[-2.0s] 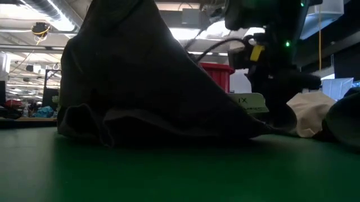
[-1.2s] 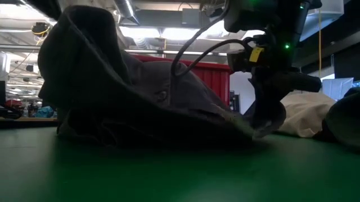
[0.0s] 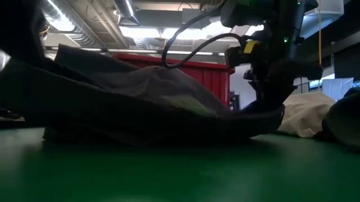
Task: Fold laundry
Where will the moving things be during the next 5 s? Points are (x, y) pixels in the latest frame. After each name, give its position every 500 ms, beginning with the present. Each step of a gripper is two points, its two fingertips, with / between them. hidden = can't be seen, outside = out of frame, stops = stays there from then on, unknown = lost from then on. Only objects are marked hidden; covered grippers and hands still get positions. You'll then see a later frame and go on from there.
dark gray shorts: (124, 101) (126, 101) (127, 101) (127, 102) (128, 105) (129, 104) (127, 101) (127, 99) (130, 100) (137, 95) (144, 78)
left gripper: (38, 70)/(43, 68) (10, 75)/(14, 73) outside outside (4, 108)/(8, 105) outside outside outside outside (11, 104)/(15, 102) outside
right gripper: (257, 118)/(263, 120) (233, 110)/(238, 112) (230, 109)/(235, 112) (230, 109)/(235, 112) (230, 109)/(235, 112) (229, 98)/(234, 100) (226, 79)/(231, 81) (225, 68)/(229, 71) (226, 70)/(230, 72) (226, 70)/(230, 72) outside

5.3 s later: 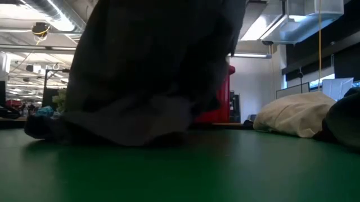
dark gray shorts: (147, 67) (145, 70) (141, 72) (129, 69) (118, 65) (127, 65) (107, 73) (103, 73) (102, 74) (105, 74) (110, 74)
right gripper: outside outside (227, 16)/(231, 18) outside outside outside (183, 11)/(187, 14) outside outside outside (63, 40)/(78, 46)

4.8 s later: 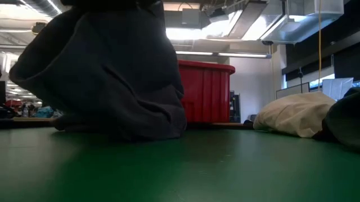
dark gray shorts: (108, 73) (110, 73) (116, 74) (125, 76) (134, 76) (135, 76) (139, 77) (143, 77) (152, 73) (159, 61) (163, 53)
right gripper: (76, 17)/(87, 24) (67, 32)/(82, 37) (79, 36)/(92, 41) (93, 52)/(106, 57) (109, 61)/(123, 65) (117, 48)/(129, 53) (123, 56)/(130, 60) (134, 63)/(138, 66) (184, 44)/(189, 47) (204, 13)/(208, 16) outside

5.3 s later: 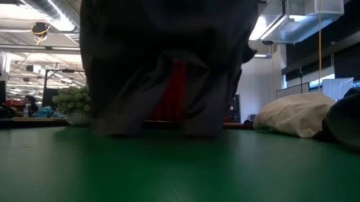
dark gray shorts: (166, 48) (162, 51) (157, 54) (155, 59) (155, 59) (159, 60) (169, 61) (178, 79) (179, 95) (180, 101) (180, 101)

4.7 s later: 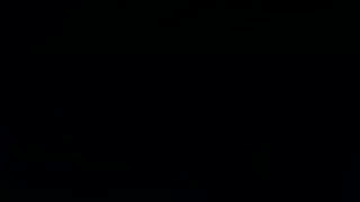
dark gray shorts: (180, 101) (180, 101) (180, 117) (180, 150) (180, 150) (191, 140) (194, 137) (194, 137) (189, 140) (181, 143) (175, 147)
left gripper: outside outside outside (57, 131)/(64, 130) (73, 130)/(79, 128) outside (103, 70)/(109, 68) (95, 105)/(105, 104) (101, 102)/(110, 101) (113, 80)/(120, 79) (121, 70)/(126, 69)
right gripper: outside outside outside (216, 118)/(222, 120) (193, 93)/(196, 95) (191, 90)/(194, 92) stops

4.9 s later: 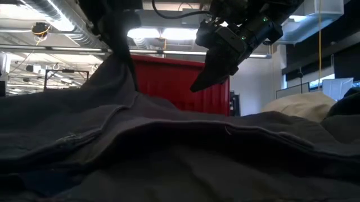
dark gray shorts: (174, 146) (177, 151) (177, 151) (177, 152) (177, 152) (177, 153) (177, 153) (178, 154) stops
left gripper: (123, 62)/(128, 60) (111, 105)/(117, 103) (118, 93)/(125, 90) (109, 78)/(114, 75) (34, 118)/(41, 115) (39, 116)/(45, 114) (96, 88)/(101, 86) (89, 122)/(95, 121) (108, 120)/(113, 119) (110, 101)/(115, 99) (100, 74)/(104, 71)
right gripper: (190, 89)/(193, 92) (189, 89)/(192, 91) (189, 89)/(192, 92) (190, 90)/(193, 93) (190, 90)/(193, 93) (190, 90)/(193, 93) (190, 90)/(193, 93) (190, 90)/(193, 93) (191, 91)/(194, 94) (197, 96)/(200, 98) (210, 105)/(213, 108)

